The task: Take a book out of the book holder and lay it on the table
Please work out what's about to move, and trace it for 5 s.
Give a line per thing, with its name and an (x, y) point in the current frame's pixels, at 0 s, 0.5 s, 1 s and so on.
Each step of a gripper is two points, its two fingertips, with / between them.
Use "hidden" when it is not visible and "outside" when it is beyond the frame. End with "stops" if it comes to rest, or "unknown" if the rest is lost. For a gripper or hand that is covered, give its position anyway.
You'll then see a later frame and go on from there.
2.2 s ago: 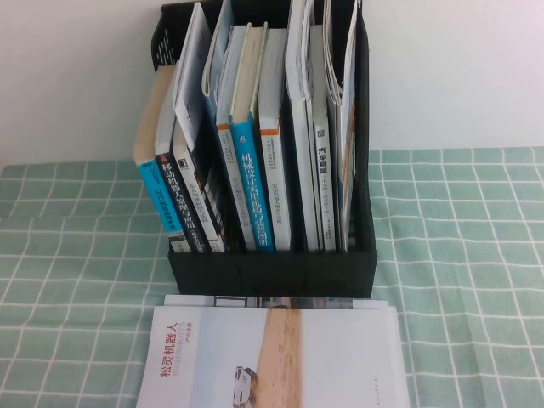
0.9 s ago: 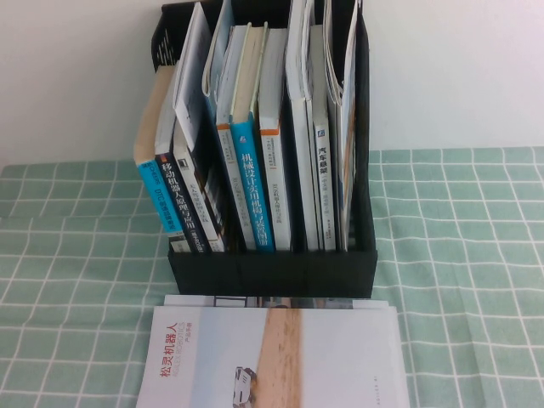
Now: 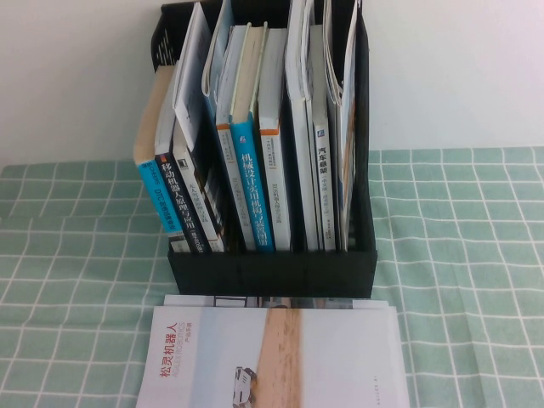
robot's left gripper: outside outside (285, 121)/(285, 121) (339, 88)/(339, 88) (337, 103)/(337, 103) (337, 105)/(337, 105) (336, 140)/(336, 140) (346, 140)/(346, 140) (334, 136)/(334, 136) (339, 134)/(339, 134) (340, 131)/(340, 131)
robot's right gripper: outside outside outside outside outside outside outside (526, 231)/(527, 230) (466, 205)/(469, 202) (358, 205)/(377, 182) (338, 185)/(359, 168)

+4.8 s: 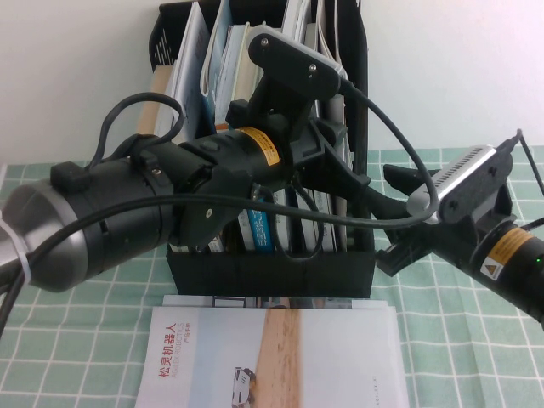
thin white brochure: (338, 119) (337, 119) (337, 119) (341, 117) (348, 120) (359, 119) (382, 96) (357, 174) (320, 277) (284, 381) (257, 380)
robot's left gripper: (340, 131)/(340, 132) (341, 130)/(341, 130) (341, 128)/(341, 129) (341, 128)/(341, 128) (340, 126)/(340, 126) (345, 121)/(345, 121) (309, 44)/(309, 44) (169, 127)/(169, 127) (29, 214)/(29, 214) (23, 346)/(23, 346) (37, 345)/(37, 345)
robot's right gripper: (362, 191)/(384, 174) (328, 182)/(349, 165) (331, 176)/(352, 161) (346, 169)/(364, 157) (341, 176)/(353, 167) (361, 166)/(362, 165) (397, 90)/(398, 90) (417, 24)/(419, 22) (310, 213)/(311, 211) (237, 384)/(237, 383) outside

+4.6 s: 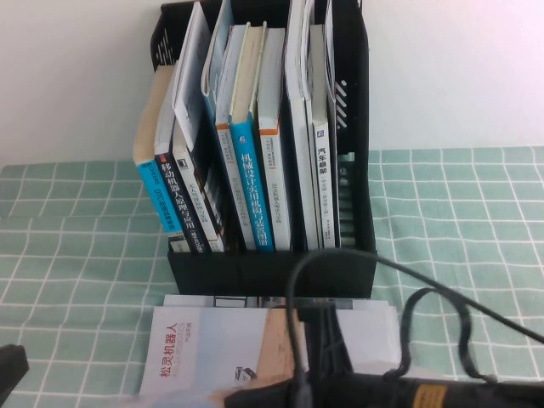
thin white brochure: (276, 401) (252, 375) (246, 349) (265, 324) (281, 313) (284, 355) (285, 372) stops
robot's left gripper: (24, 354)/(24, 354) (38, 343)/(38, 343) (38, 343)/(38, 343) (41, 337)/(41, 338) (43, 333)/(43, 333) (43, 333)/(44, 333) (48, 337)/(48, 337) (50, 339)/(50, 339) (54, 342)/(54, 343) (53, 334)/(53, 334) (46, 315)/(46, 315)
robot's right gripper: (231, 403)/(231, 402) outside (228, 324)/(228, 323) (268, 281)/(268, 280) (262, 310)/(262, 305) outside/(272, 361) outside (275, 67)/(275, 66) outside outside outside

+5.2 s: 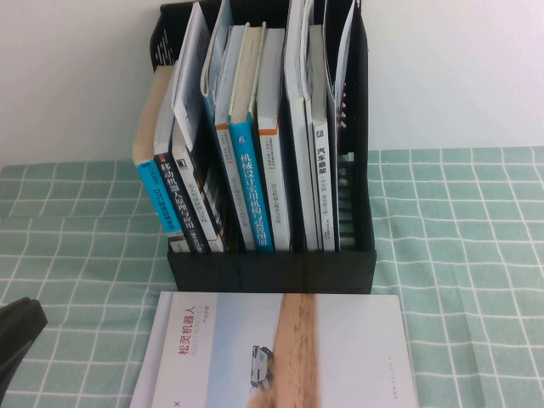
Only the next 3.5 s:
robot's left gripper: (46, 308)/(46, 308) (48, 302)/(48, 302) (45, 300)/(45, 300) outside outside outside outside outside

